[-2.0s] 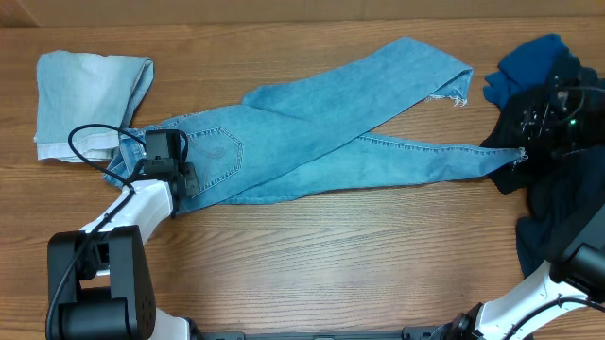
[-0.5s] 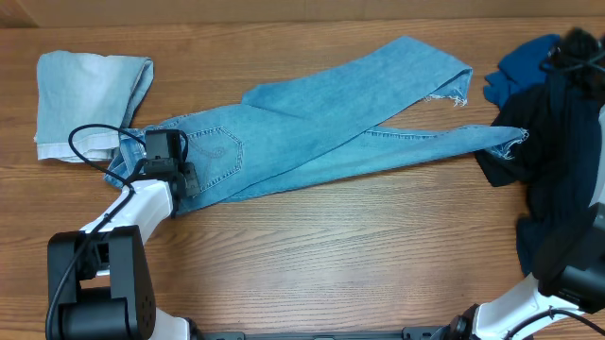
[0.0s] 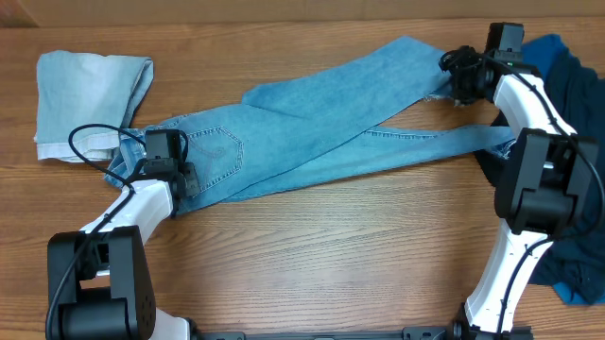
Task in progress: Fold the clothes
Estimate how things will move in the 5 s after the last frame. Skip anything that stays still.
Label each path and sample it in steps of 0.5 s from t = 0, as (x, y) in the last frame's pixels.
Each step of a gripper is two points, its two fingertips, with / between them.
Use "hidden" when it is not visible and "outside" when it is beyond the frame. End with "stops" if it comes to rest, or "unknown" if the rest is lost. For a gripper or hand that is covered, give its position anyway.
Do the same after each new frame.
blue jeans with frayed hems: (310, 130) (310, 130) (310, 131) (321, 144) (328, 155) (325, 161) (322, 168) (320, 173) (321, 173) (321, 178) (324, 183)
robot's left gripper: (174, 183)/(174, 183) (174, 184)/(174, 184) (174, 185)/(174, 185) (177, 184)/(177, 184) (192, 175)/(192, 175) (187, 183)/(187, 183) (173, 180)/(173, 180) (180, 184)/(180, 184) (194, 169)/(194, 169) (201, 165)/(201, 165) (214, 191)/(215, 191)
robot's right gripper: (443, 62)/(454, 83) (444, 64)/(452, 84) (444, 63)/(444, 63) (509, 94)/(509, 94) (513, 99)/(513, 99) (510, 161)/(535, 186) (445, 135)/(445, 135) (423, 200)/(423, 200) (365, 170)/(382, 203) (378, 171)/(378, 172) (389, 206)/(389, 206)

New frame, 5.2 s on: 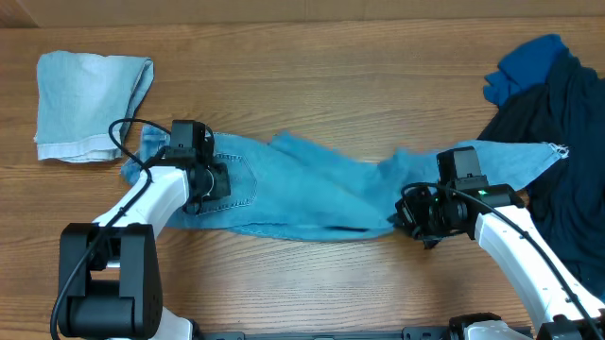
blue jeans with frayed hems: (326, 185) (325, 187) (303, 192) (297, 194) (295, 195) (286, 191) (283, 187) (285, 190) (287, 193) (291, 193) (294, 191)
robot's left gripper: (217, 188)/(217, 188) (218, 186)/(218, 186) (190, 205)/(190, 205) (181, 214)/(181, 214) (181, 213)/(181, 213) (181, 213)/(181, 213) (169, 203)/(170, 203) (158, 177)/(161, 176) (161, 173)/(165, 171) stops
robot's right gripper: (391, 220)/(391, 220) (408, 216)/(428, 242) (427, 201)/(427, 202) (494, 176)/(514, 198) (481, 178)/(498, 216) (457, 172)/(457, 173) (498, 135)/(498, 136) (435, 116)/(435, 116) (346, 161)/(346, 161) (327, 169)/(328, 169) (347, 192)/(347, 192)

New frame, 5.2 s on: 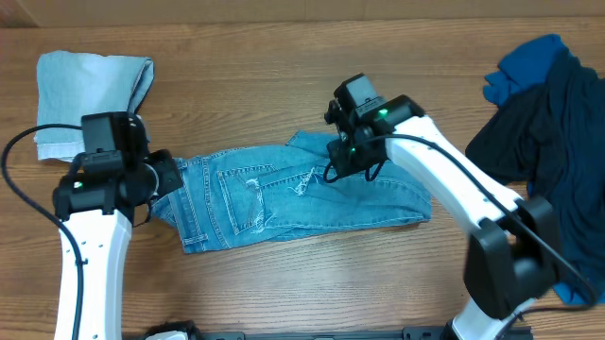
blue jeans with frayed hems: (296, 191) (302, 191) (315, 170) (317, 166) (309, 165) (292, 163) (281, 162) (287, 160) (308, 152) (313, 144) (298, 144)
robot's left gripper: (166, 174)/(170, 172) (200, 195)/(200, 195) (220, 160)/(220, 160) (220, 161)/(220, 161) (221, 161)/(221, 161) (224, 162)/(224, 162) (221, 155)/(221, 155) (247, 149)/(247, 149) (267, 137)/(268, 137) (191, 114)/(191, 114) (194, 117)/(194, 117)
robot's right gripper: (343, 166)/(343, 166) (405, 168)/(405, 168) (404, 171)/(405, 171) (453, 132)/(493, 156) (421, 170)/(445, 189) (375, 172)/(392, 180) (375, 173)/(393, 182) (377, 176)/(398, 186) (457, 125)/(460, 125) (323, 153)/(326, 153) (244, 160)/(273, 155)

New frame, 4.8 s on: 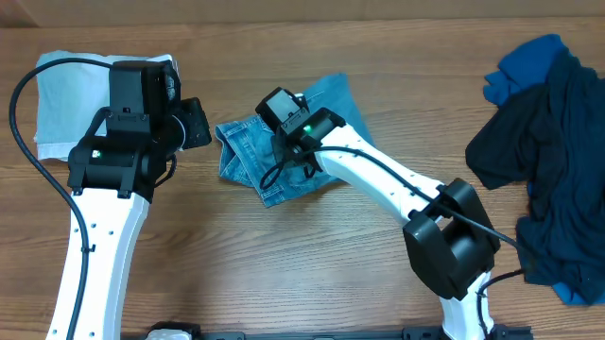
blue jeans with frayed hems: (298, 144) (298, 144) (298, 144) (298, 144) (296, 143) (290, 141) (282, 139) stops
robot's left gripper: (193, 116)/(194, 116) (194, 119)/(194, 119) (196, 120)/(197, 120) (277, 147)/(278, 147) (282, 144)/(282, 144) (272, 141)/(273, 141) (260, 132)/(260, 132) (247, 92)/(247, 92) (250, 113)/(250, 113) stops
robot's right gripper: (294, 150)/(300, 149) (253, 155)/(253, 155) (274, 171)/(274, 171) (313, 156)/(313, 156) (297, 181)/(297, 181) (295, 162)/(295, 163) (314, 200)/(314, 200) (284, 152)/(284, 152) (259, 166)/(259, 166) (248, 193)/(260, 197) (280, 171)/(320, 175)

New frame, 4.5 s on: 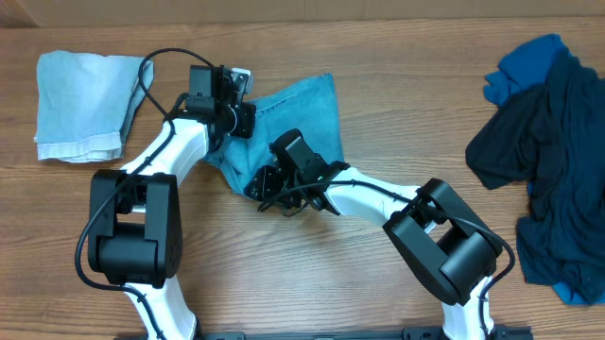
blue jeans with frayed hems: (283, 138) (282, 139) (281, 140) (278, 132) (275, 121) (270, 118) stops
robot's left gripper: (251, 114)/(251, 114) (251, 112)/(251, 112) (232, 118)/(240, 118) (206, 142)/(248, 137) (250, 138)/(251, 138) (212, 114)/(233, 115) (164, 115)/(204, 105) (189, 119)/(221, 112) (170, 114)/(198, 105) (197, 113)/(212, 109) (211, 114)/(226, 110)
robot's right gripper: (248, 193)/(260, 197) (280, 171)/(320, 175) (365, 117)/(399, 123) (363, 117)/(396, 123) (363, 118)/(396, 124) (363, 124)/(397, 130) (363, 124)/(397, 130) (351, 106)/(351, 106) (338, 102)/(338, 102) (334, 107)/(335, 107) (262, 120)/(262, 120)

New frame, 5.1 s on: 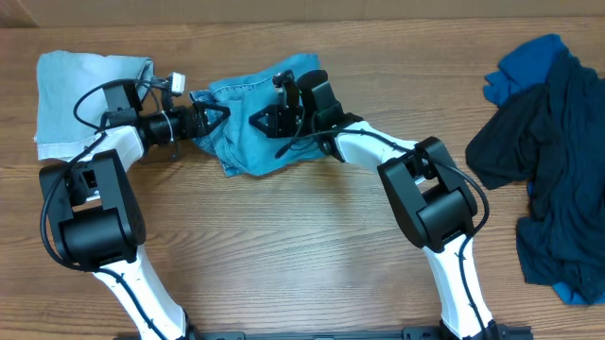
blue jeans with frayed hems: (267, 117) (276, 114) (289, 114) (290, 114) (284, 103) (270, 92) (271, 96) (278, 94) (285, 92) (282, 93) (220, 63)
robot's left gripper: (213, 114)/(229, 110) (229, 115)/(252, 114) (240, 117)/(259, 117) (241, 116)/(260, 116) (260, 108)/(261, 108) (226, 92)/(249, 83) (183, 111)/(221, 97) (221, 106)/(246, 93) (234, 105)/(257, 93) (241, 102)/(264, 92) (234, 79)/(237, 78)
robot's right gripper: (253, 120)/(253, 120) (252, 120)/(252, 120) (338, 95)/(338, 95) (329, 92)/(329, 92) (328, 96)/(328, 96) (344, 94)/(344, 94) (344, 94)/(344, 94) (344, 94)/(344, 94) (339, 68)/(339, 68) (314, 79)/(314, 80) (335, 83)/(335, 83)

